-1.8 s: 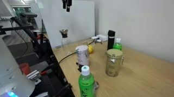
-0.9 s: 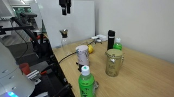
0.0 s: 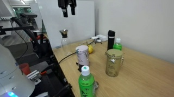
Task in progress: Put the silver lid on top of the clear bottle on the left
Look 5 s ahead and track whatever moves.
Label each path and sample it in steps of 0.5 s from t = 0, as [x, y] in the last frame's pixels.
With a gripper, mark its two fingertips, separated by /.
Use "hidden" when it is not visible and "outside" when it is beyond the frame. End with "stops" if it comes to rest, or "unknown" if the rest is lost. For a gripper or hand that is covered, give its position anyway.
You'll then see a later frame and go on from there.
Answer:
gripper: [67, 17]/[74, 15] [71, 25]/[81, 20] [71, 24]/[81, 20] [76, 28]/[87, 23] [80, 42]/[95, 37] [80, 42]/[96, 37] [78, 53]/[95, 50] [79, 56]/[95, 53] [80, 56]/[97, 54] [83, 68]/[99, 69] [82, 71]/[98, 73]

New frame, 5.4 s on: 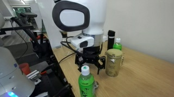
round silver lid: [95, 85] [95, 85] [95, 85] [95, 85] [95, 85] [95, 85] [94, 85] [94, 85] [94, 81] [95, 67] [91, 49]
gripper: [82, 71]/[97, 73] [83, 75]/[98, 79] [81, 77]/[95, 81] [81, 77]/[95, 81] [83, 78]/[96, 83] [84, 81]/[96, 85] [90, 83]/[96, 85] [93, 84]/[94, 84] [92, 86]/[93, 86] [95, 65]/[96, 65] [91, 48]/[92, 48]

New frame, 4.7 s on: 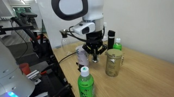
round silver lid: [95, 60] [89, 44] [84, 35] [83, 33] [75, 25] [69, 25] [66, 26] [65, 27] [63, 28] [64, 30] [64, 30]
gripper: [95, 59]/[96, 59] [89, 43]/[90, 42] [83, 33]/[84, 33] [83, 33]/[84, 32] [75, 24]/[76, 24] [68, 23]/[69, 23] [66, 24]/[67, 24] [63, 24]/[64, 24] [62, 26]/[62, 26] [64, 28]/[65, 28] [64, 29]/[64, 29]

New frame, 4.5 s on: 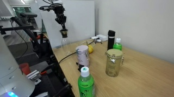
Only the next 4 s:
gripper: [64, 28]/[64, 28] [64, 29]/[64, 29] [63, 31]/[63, 30] [63, 32]/[63, 32] [62, 32]/[63, 32] [61, 32]/[64, 31] [61, 32]/[65, 30] [62, 27]/[67, 24] [62, 22]/[67, 20]

